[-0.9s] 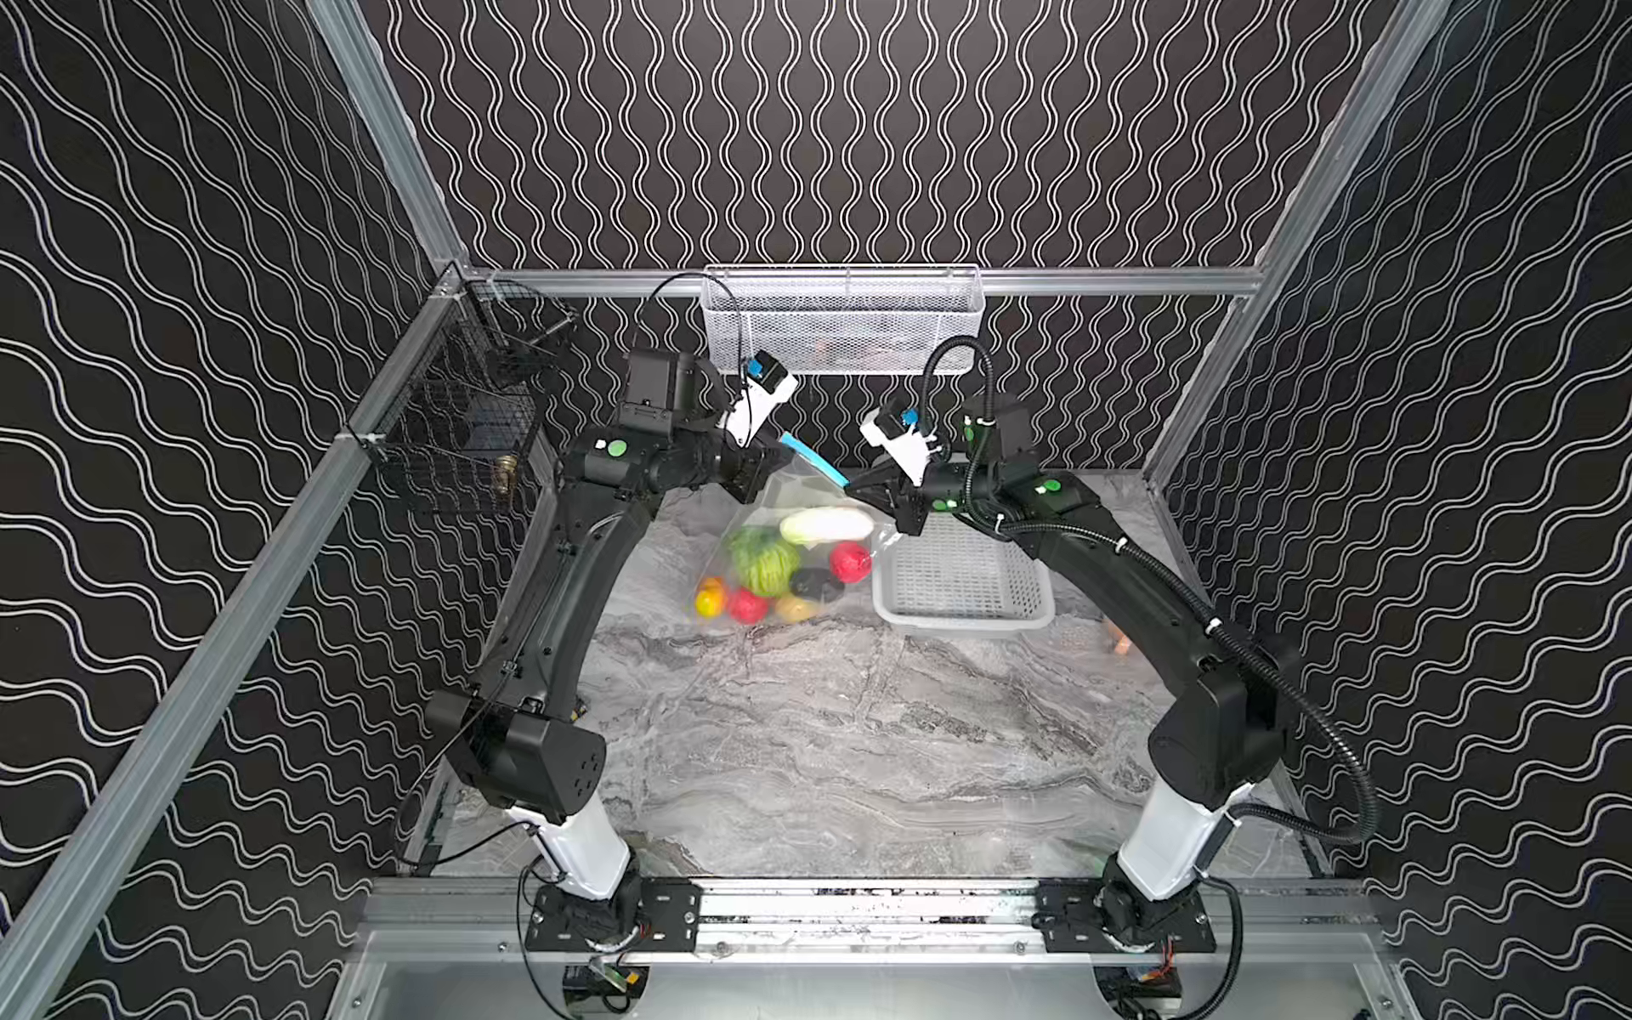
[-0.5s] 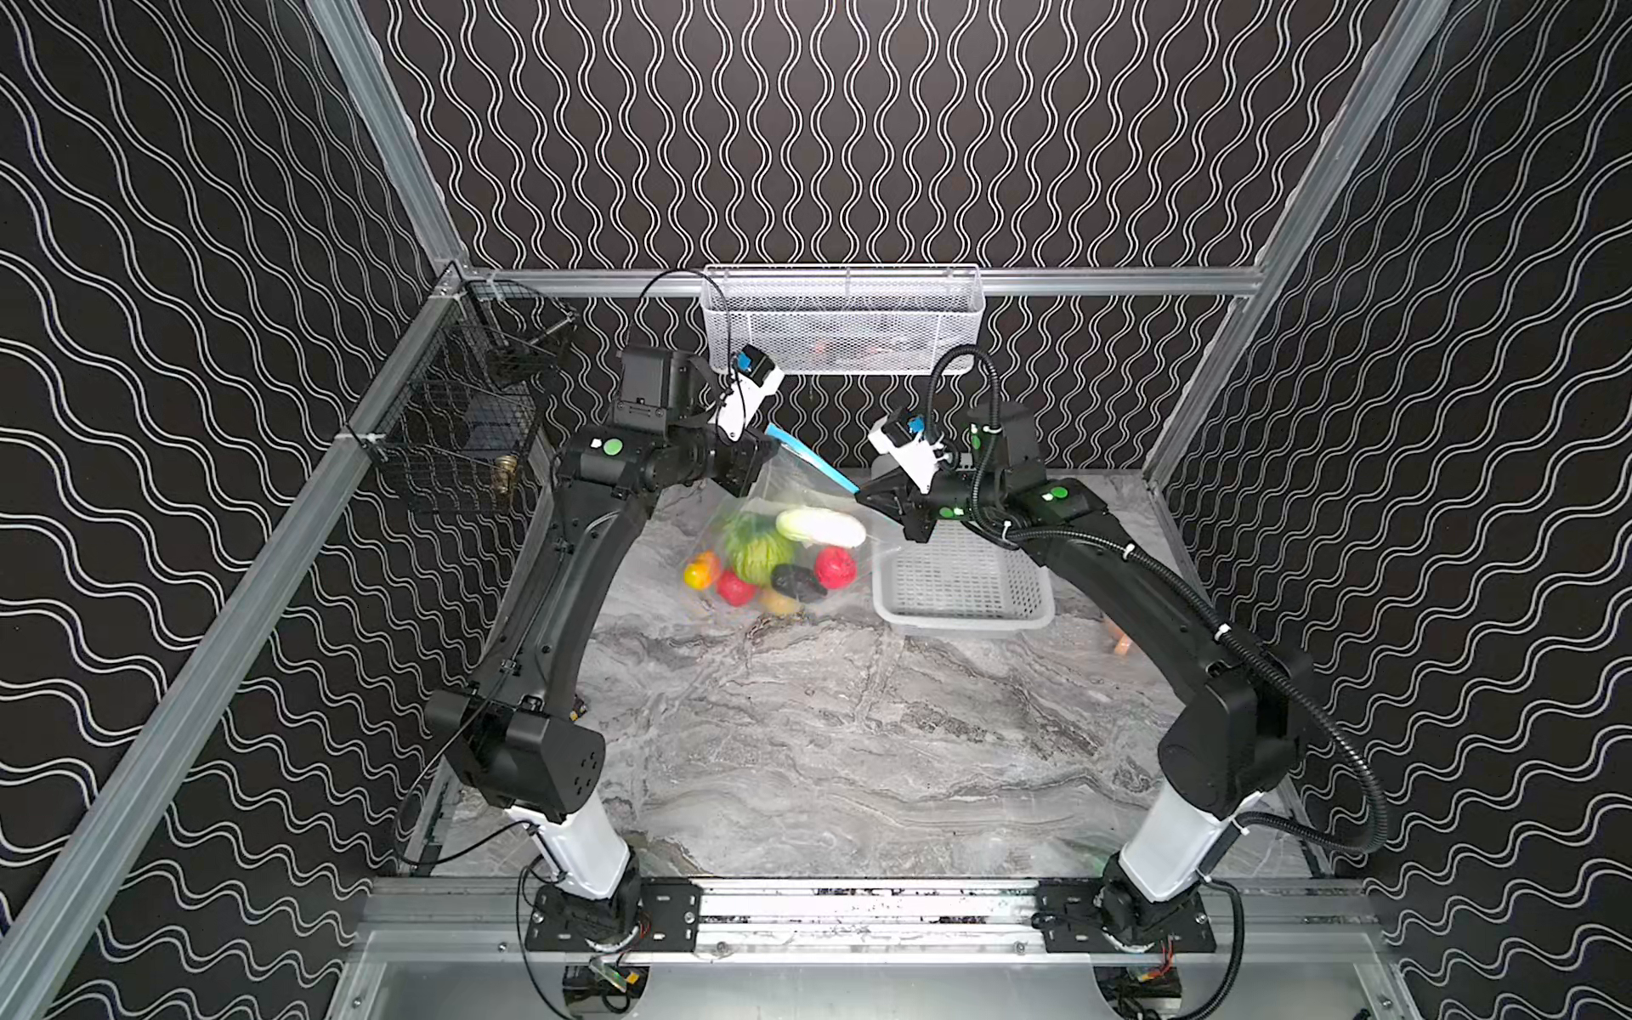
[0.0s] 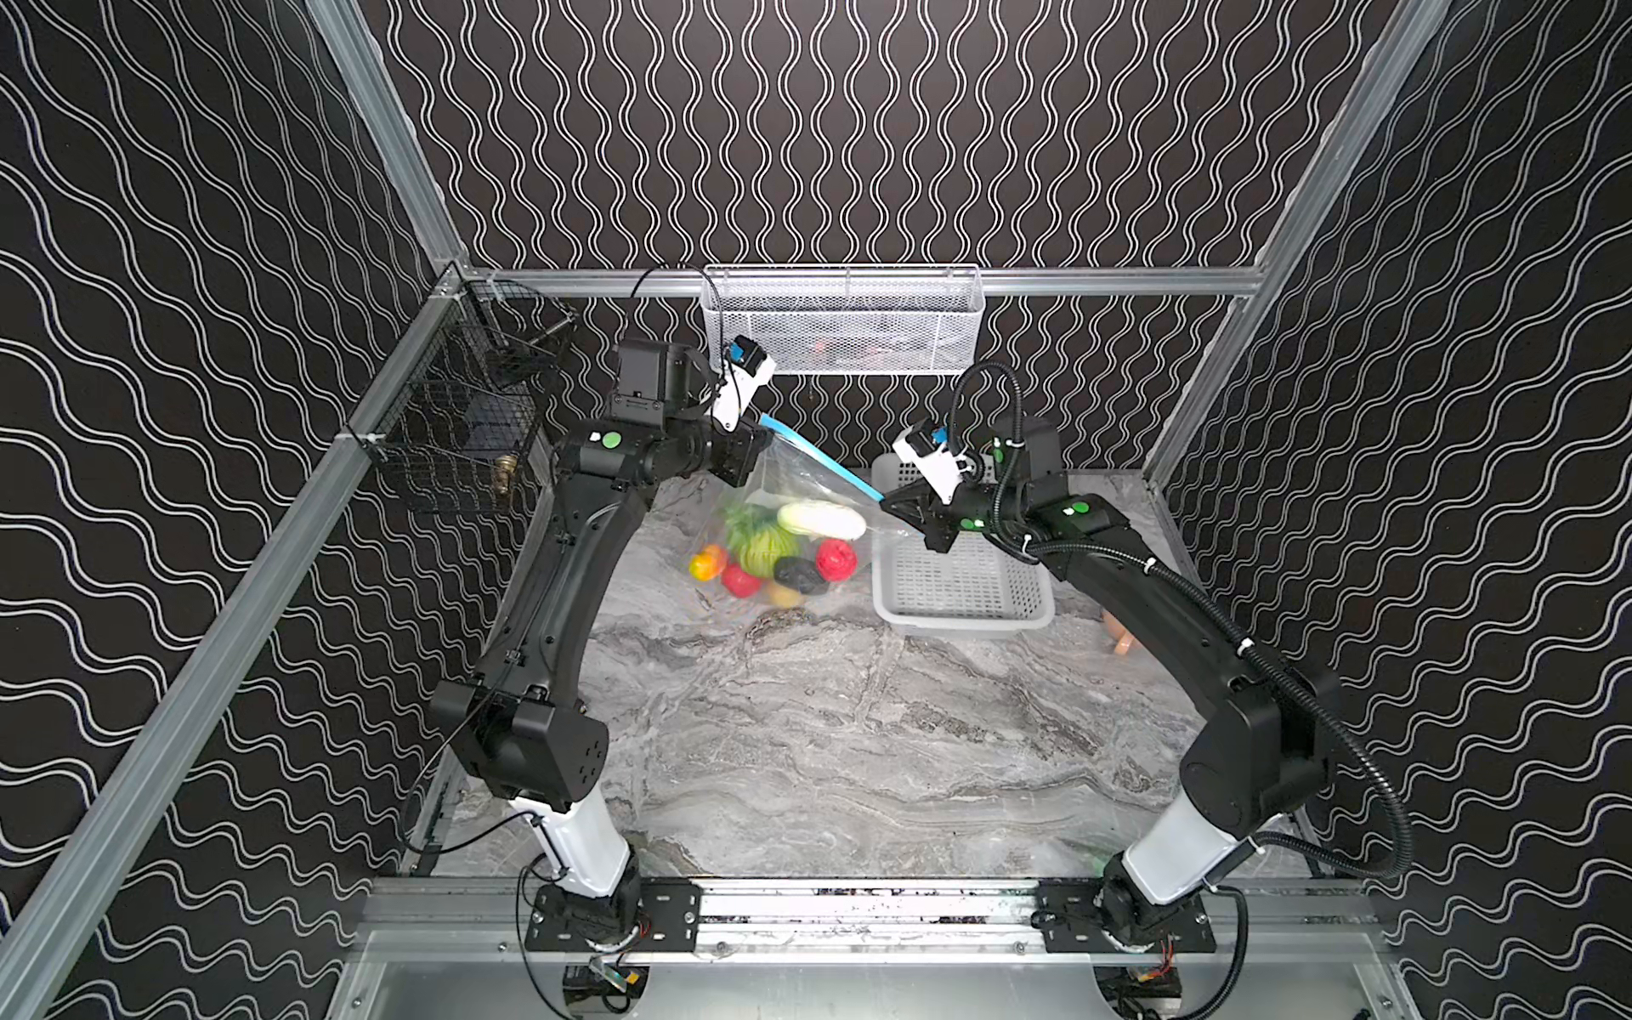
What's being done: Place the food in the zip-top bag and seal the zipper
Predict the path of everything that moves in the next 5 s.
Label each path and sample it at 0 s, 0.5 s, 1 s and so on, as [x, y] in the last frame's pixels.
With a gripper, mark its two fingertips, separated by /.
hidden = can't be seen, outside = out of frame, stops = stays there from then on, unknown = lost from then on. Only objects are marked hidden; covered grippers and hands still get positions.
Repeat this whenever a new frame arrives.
clear zip-top bag of food with blue zipper: [783, 523] [780, 518] [772, 511] [764, 516] [756, 524] [759, 576] [762, 628] [752, 609] stops
robot's left gripper: [767, 436]/[768, 437] [763, 432]/[763, 433] [762, 427]/[763, 427] [757, 423]/[757, 423] [748, 435]/[748, 436] [729, 492]/[730, 492] [731, 541]/[731, 541] [701, 517]/[702, 517] [702, 524]/[718, 524] [678, 499]/[728, 496] [659, 488]/[714, 487]
robot's right gripper: [883, 506]/[885, 504] [895, 524]/[897, 522] [897, 535]/[899, 533] [895, 527]/[897, 525] [869, 543]/[870, 540] [868, 575]/[869, 573] [852, 576]/[854, 573] [834, 531]/[836, 530] [810, 524]/[812, 522] [799, 513]/[820, 498] [812, 508]/[850, 482]

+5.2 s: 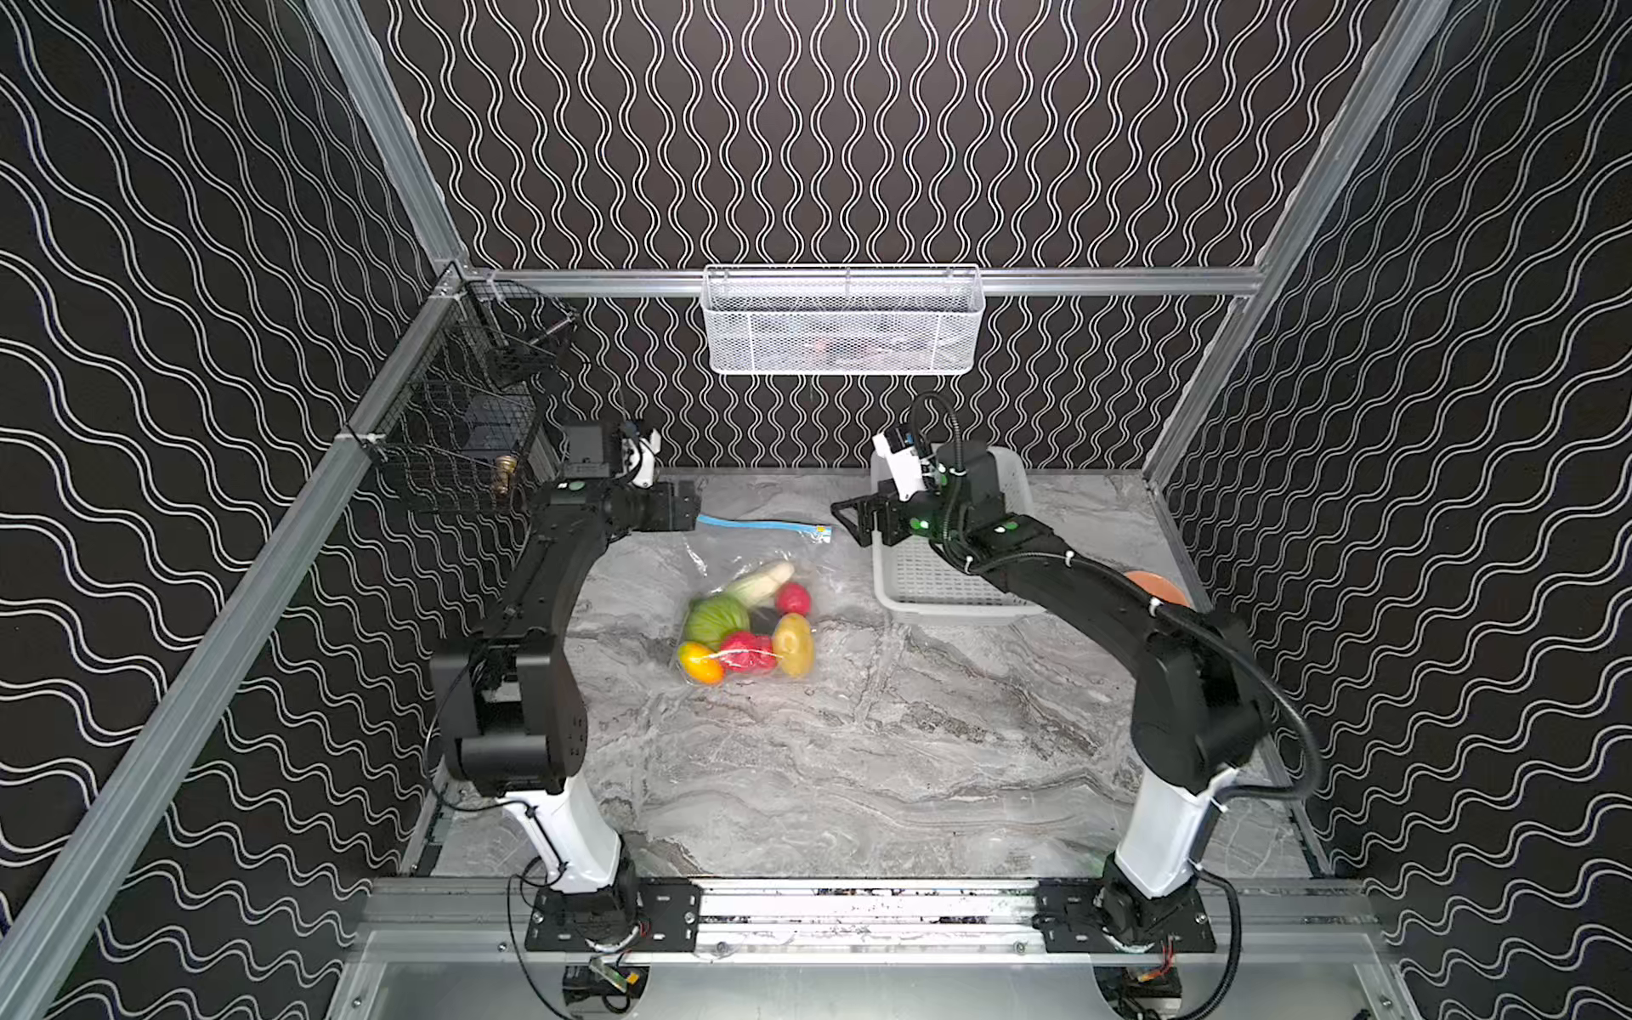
robot's left gripper: [643, 507]/[700, 506] [624, 564]/[682, 563] [614, 614]/[672, 610] [610, 621]/[670, 617] [633, 610]/[691, 616] stops
robot's right gripper: [834, 512]/[876, 485] [902, 532]/[957, 519] [993, 560]/[1058, 567] [1048, 588]/[1118, 606] [1074, 611]/[1143, 632] [1078, 618]/[1146, 637] [1087, 600]/[1156, 617] [1071, 598]/[1134, 608] stops

